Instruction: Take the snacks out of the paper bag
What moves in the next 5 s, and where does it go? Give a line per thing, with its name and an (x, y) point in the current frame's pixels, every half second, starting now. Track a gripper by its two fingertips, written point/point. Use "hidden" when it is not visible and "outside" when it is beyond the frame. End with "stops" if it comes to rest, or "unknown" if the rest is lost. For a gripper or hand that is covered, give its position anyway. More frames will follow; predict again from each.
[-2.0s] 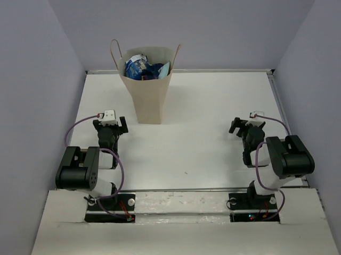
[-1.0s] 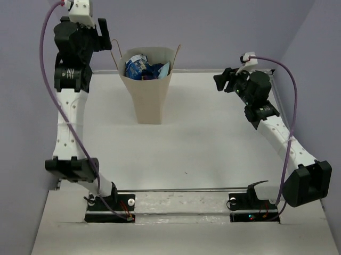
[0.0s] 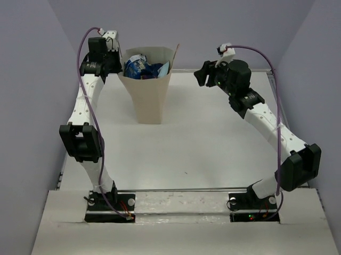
brown paper bag: (147, 84) (150, 88) (150, 92) (149, 92) (150, 91) (151, 90) (152, 90) (152, 96) (152, 108) (156, 116) (165, 119)
small blue snack bag: (136, 67) (139, 74) (139, 79) (139, 79) (143, 64) (163, 54) (205, 99) (221, 117) (219, 115) stops
dark blue and purple snack bag: (150, 73) (151, 78) hidden hidden hidden (152, 81) (152, 81) (152, 89) (150, 102) (157, 110) (168, 113)
light blue cassava chips bag: (162, 74) (163, 77) (163, 83) hidden hidden (165, 81) (166, 82) (166, 92) (166, 106) hidden (178, 130)
robot's left gripper: (121, 66)/(122, 66) (128, 76)/(128, 76) (129, 80)/(129, 80) (128, 79)/(128, 79) (127, 75)/(127, 75) (128, 73)/(128, 73) (129, 74)/(129, 74) (131, 77)/(131, 77) (131, 87)/(131, 87) (144, 99)/(144, 99) (160, 103)/(160, 103)
robot's right gripper: (194, 73)/(204, 70) (136, 52)/(146, 44) (134, 80)/(145, 71) (134, 78)/(144, 71) (141, 69)/(141, 69) (206, 23)/(206, 23) (225, 81)/(233, 83) (214, 60)/(229, 60) (152, 80)/(160, 74) (162, 120)/(171, 117) (167, 127)/(182, 125)

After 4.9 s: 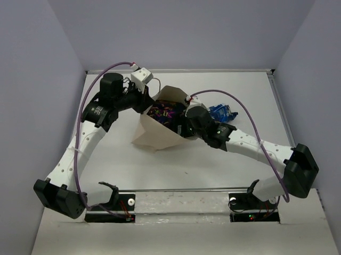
brown paper bag: (165, 120) (167, 118) (169, 117) (174, 121) (173, 120) (169, 118) (169, 119) (170, 120) (169, 121) (175, 128) (179, 127)
dark blue and purple snack bag: (167, 113) (170, 113) (174, 109) (187, 90) (196, 55) (236, 88) (256, 103) (269, 104) (274, 105) stops
light blue cassava chips bag: (178, 131) (176, 129) (176, 128) (182, 131) (182, 126) (177, 123) (176, 123) (177, 125) (176, 127) (182, 136) (187, 131)
orange chips bag: hidden hidden hidden (161, 127) (159, 124) (153, 122) (152, 122) (153, 125) (153, 125) (163, 129) (166, 128)
robot's left gripper: (155, 101)/(155, 101) (164, 102)/(164, 102) (160, 97)/(160, 97) (155, 95)/(155, 95) (151, 94)/(151, 94) (145, 94)/(145, 94) (144, 97)/(144, 97) (149, 99)/(149, 99) (152, 100)/(152, 100) (163, 110)/(163, 110) (167, 112)/(167, 112)
robot's right gripper: (169, 129)/(184, 126) (166, 121)/(174, 121) (172, 113)/(172, 113) (179, 85)/(179, 85) (206, 21)/(206, 21) (251, 69)/(251, 69) (241, 96)/(260, 96) (200, 64)/(215, 55) (167, 123)/(174, 117) (175, 140)/(191, 134) (180, 136)/(186, 135)

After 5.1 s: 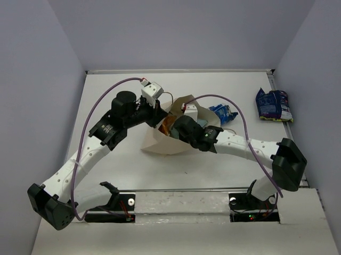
brown paper bag: (180, 126) (187, 125) (187, 124) (184, 121) (173, 109) (161, 108) (158, 108) (159, 112) (161, 116) stops
light blue cassava chips bag: (188, 130) (192, 124) (192, 121) (189, 118) (182, 101) (180, 44) (226, 35) (214, 63) (201, 91) (193, 110) (193, 110)
orange chips bag: (166, 128) (172, 124) (172, 122) (169, 121) (163, 114) (160, 106) (161, 113) (162, 118) (163, 123) stops
robot's left gripper: (167, 113)/(167, 113) (167, 111)/(167, 111) (168, 113)/(168, 113) (168, 111)/(168, 111) (159, 102)/(159, 102) (146, 99)/(146, 99) (137, 97)/(137, 97) (132, 93)/(132, 93) (159, 113)/(159, 113) (163, 110)/(163, 110) (162, 109)/(162, 109)
robot's right gripper: (182, 134)/(186, 134) (192, 128)/(210, 131) (193, 120)/(207, 123) (193, 116)/(193, 116) (185, 96)/(185, 96) (198, 39)/(198, 39) (229, 31)/(229, 31) (198, 99)/(199, 99) (213, 78)/(227, 80) (169, 111)/(176, 106) (171, 118)/(182, 116)

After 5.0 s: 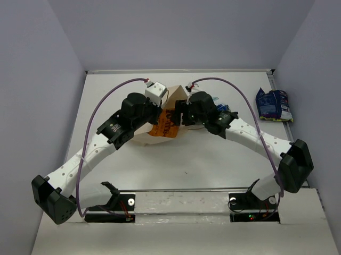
brown paper bag: (161, 118) (161, 121) (159, 122) (155, 118) (153, 113) (152, 111) (146, 108) (123, 95) (126, 95) (130, 95) (125, 93)
orange chips bag: (164, 124) (166, 125) (165, 122) (176, 98) (232, 69) (245, 119) (197, 159) (188, 161) (189, 158) (190, 156) (193, 151)
robot's left gripper: (162, 109)/(162, 109) (163, 110)/(163, 110) (163, 110)/(163, 110) (155, 108)/(155, 108) (151, 107)/(151, 107) (147, 105)/(147, 105) (141, 101)/(141, 101) (121, 76)/(121, 76) (125, 79)/(125, 79) (114, 78)/(114, 78) (111, 75)/(111, 75)
robot's right gripper: (171, 118)/(182, 116) (169, 116)/(183, 117) (170, 115)/(170, 115) (174, 79)/(174, 79) (248, 27)/(248, 27) (256, 96)/(256, 96) (197, 122)/(214, 117) (189, 119)/(205, 115) (188, 147)/(202, 146) (192, 142)/(197, 142) (201, 133)/(203, 133)

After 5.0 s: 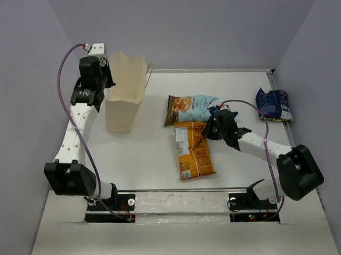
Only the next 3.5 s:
brown paper bag: (125, 92) (116, 92) stops
small blue snack bag: (221, 114) (221, 114) (221, 114) (221, 114) (222, 115) (237, 119) stops
robot's left gripper: (110, 75)/(110, 75) (95, 75)/(106, 73) (78, 67)/(100, 65) (73, 66)/(97, 64) (69, 85)/(93, 82) (72, 102)/(95, 100) (76, 128)/(98, 127) (80, 130)/(100, 130)
robot's right gripper: (202, 133)/(204, 133) (201, 133)/(212, 134) (203, 120)/(217, 122) (235, 107)/(248, 114) (236, 115)/(236, 115) (243, 114)/(257, 123) (252, 118)/(268, 128) (248, 134)/(263, 145)

